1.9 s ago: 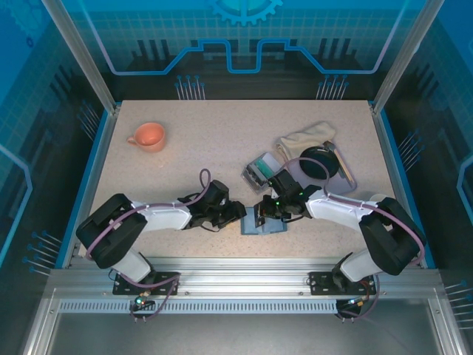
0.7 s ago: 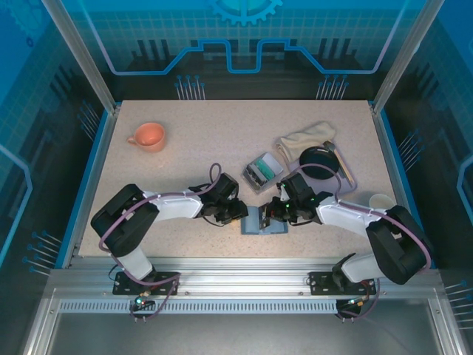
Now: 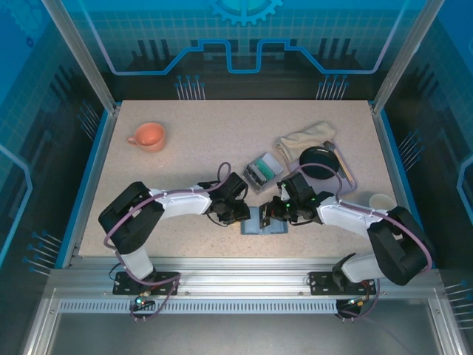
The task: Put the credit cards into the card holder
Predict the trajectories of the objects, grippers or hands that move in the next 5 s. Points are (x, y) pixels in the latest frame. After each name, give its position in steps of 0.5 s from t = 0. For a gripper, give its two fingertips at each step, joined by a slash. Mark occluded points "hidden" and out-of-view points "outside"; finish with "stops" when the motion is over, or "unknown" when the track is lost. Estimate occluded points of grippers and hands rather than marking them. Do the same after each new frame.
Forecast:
black VIP card: (265, 216) (265, 216) (264, 217) (262, 219) (258, 220) (258, 220) (261, 222) (259, 222) (254, 221) (255, 221) (261, 220)
robot's right gripper: (267, 213)/(267, 213) (268, 214)/(268, 214) (266, 214)/(266, 214) (267, 218)/(267, 218) (260, 218)/(260, 218) (262, 219)/(264, 220) (264, 221)/(268, 222) (262, 219)/(263, 220) (257, 220)/(258, 220) (263, 214)/(266, 215) (277, 222)/(280, 222)

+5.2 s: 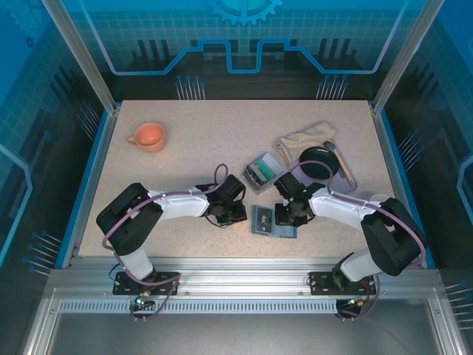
blue card holder: (274, 222) (271, 221) (269, 221) (268, 221) (263, 221) (256, 220) (249, 220) stops
black VIP card: (264, 220) (261, 219) (259, 220) (257, 221) (252, 220) (245, 218) (239, 217) stops
robot's left gripper: (240, 221)/(243, 220) (254, 206)/(258, 204) (258, 219)/(260, 218) (257, 219)/(259, 219) (253, 221)/(255, 220) (245, 221)/(248, 220) (238, 213)/(244, 210) (234, 209)/(241, 206) stops
robot's right gripper: (280, 222)/(284, 222) (275, 220)/(277, 220) (276, 219)/(279, 219) (295, 218)/(299, 218) (297, 220)/(300, 220) (287, 204)/(292, 205) (266, 173)/(273, 171) (252, 174)/(260, 169) (252, 177)/(260, 170) (255, 174)/(261, 169) (257, 172)/(261, 169)

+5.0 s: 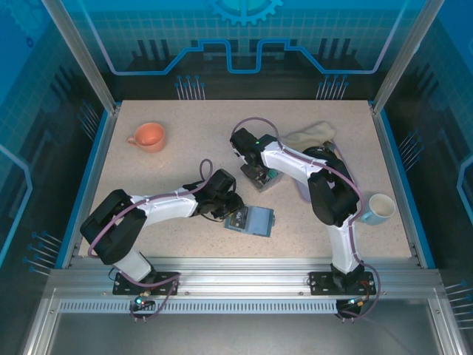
black VIP card: (256, 176) (256, 175) (261, 171) (266, 168) (260, 178) (260, 180) (256, 191) (247, 212) (242, 217) stops
robot's left gripper: (234, 211)/(240, 207) (234, 211)/(240, 207) (234, 211)/(241, 207) (240, 200)/(252, 193) (251, 185)/(258, 174) (253, 177)/(255, 174) (245, 186)/(245, 186) (242, 209)/(242, 209) (240, 212)/(240, 212) (238, 212)/(238, 212) (233, 212)/(233, 212)
robot's right gripper: (257, 172)/(261, 169) (258, 170)/(260, 168) (259, 164)/(259, 164) (274, 168)/(274, 168) (268, 175)/(268, 175) (267, 177)/(267, 177) (263, 198)/(267, 199) (264, 215)/(279, 216) (273, 218)/(275, 218) (272, 208)/(273, 208) (274, 213)/(274, 213)

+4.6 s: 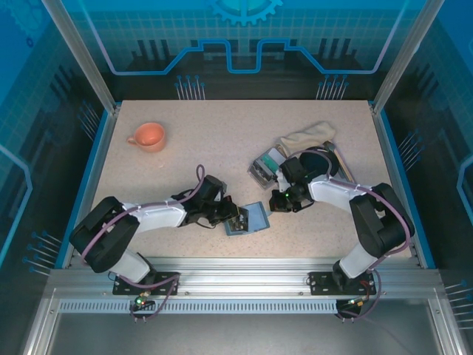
black VIP card: (240, 219) (239, 219) (239, 219) (240, 220) (241, 220) (243, 220) (246, 220) (247, 220) (246, 221) (249, 222) (255, 222)
robot's left gripper: (237, 214)/(237, 214) (231, 211)/(231, 211) (236, 214)/(236, 214) (238, 214)/(238, 214) (236, 216)/(236, 216) (244, 215)/(244, 215) (241, 216)/(241, 216) (241, 217)/(242, 217) (240, 218)/(241, 218) (244, 219)/(244, 219) (250, 218)/(250, 218)
robot's right gripper: (272, 209)/(272, 209) (274, 213)/(274, 213) (275, 215)/(275, 215) (275, 215)/(275, 215) (274, 216)/(274, 216) (273, 217)/(273, 217) (271, 214)/(279, 215) (263, 210)/(265, 210) (267, 218)/(268, 218) stops

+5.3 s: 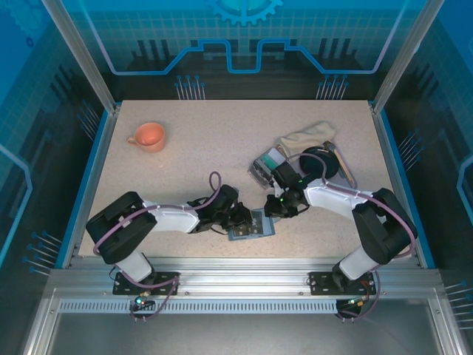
teal card: (269, 164) (269, 164) (269, 164) (269, 164) (269, 164) (270, 165) (266, 169) (262, 172) stops
clear plastic card box: (268, 168) (268, 168) (268, 168) (268, 168) (268, 168) (269, 168) (265, 172) (261, 175) stops
robot's left gripper: (248, 219)/(250, 218) (245, 222)/(249, 221) (247, 223)/(248, 223) (251, 223)/(252, 222) (241, 213)/(249, 209) (237, 191)/(248, 183) (235, 188)/(246, 179) (239, 181)/(250, 171) (241, 179)/(252, 169) stops
robot's right gripper: (268, 215)/(271, 215) (270, 218)/(274, 218) (269, 220)/(272, 220) (270, 221)/(273, 221) (273, 181)/(284, 182) (272, 152)/(288, 153) (265, 162)/(278, 165) (270, 161)/(281, 161) (261, 168)/(269, 166) stops

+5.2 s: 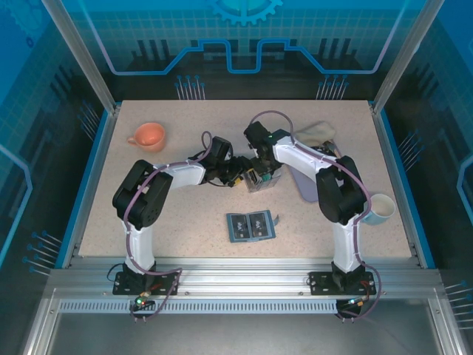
teal card: (262, 172) (262, 172) (262, 171) (262, 171) (262, 171) (262, 171) (262, 170) (263, 169) (264, 161) (265, 153) (265, 144)
robot's left gripper: (242, 178)/(251, 170) (242, 178)/(251, 170) (242, 178)/(251, 170) (243, 177)/(250, 170) (243, 177)/(250, 170) (243, 177)/(250, 170) (243, 177)/(250, 170) (243, 177)/(250, 170) (241, 178)/(251, 168) (249, 158)/(257, 147) (261, 148)/(262, 146)
robot's right gripper: (263, 171)/(270, 167) (264, 169)/(271, 165) (264, 169)/(270, 166) (263, 171)/(271, 166) (264, 170)/(270, 166) (266, 168)/(269, 166) (267, 166)/(269, 165) (267, 165)/(267, 165) (270, 160)/(270, 160) (276, 148)/(276, 148) (272, 143)/(272, 143)

